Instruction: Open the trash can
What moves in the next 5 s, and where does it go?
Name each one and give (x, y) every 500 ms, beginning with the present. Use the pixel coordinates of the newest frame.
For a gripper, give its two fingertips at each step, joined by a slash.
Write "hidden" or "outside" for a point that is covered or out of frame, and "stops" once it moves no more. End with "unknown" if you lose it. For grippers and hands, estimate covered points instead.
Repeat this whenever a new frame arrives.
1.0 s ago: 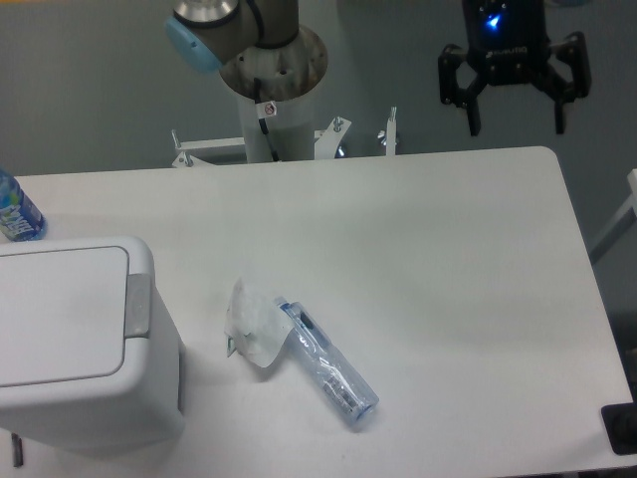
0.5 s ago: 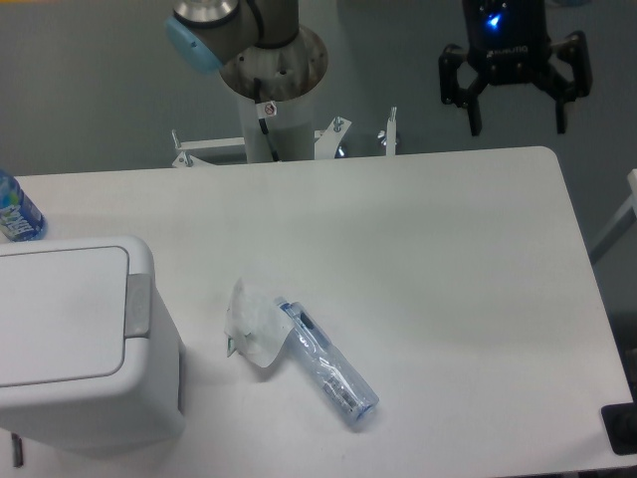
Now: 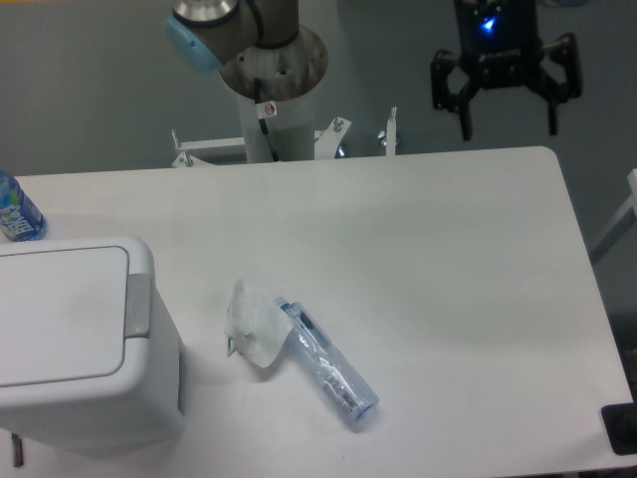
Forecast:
gripper: (552, 129)/(472, 135) (480, 175)/(401, 184) (336, 265)/(259, 272) (262, 299)/(184, 304) (237, 306)/(160, 312) (232, 308)/(155, 315) (225, 308)/(148, 315) (224, 311)/(148, 318) (224, 311)/(148, 318) (224, 313)/(148, 319) (224, 310)/(141, 315)

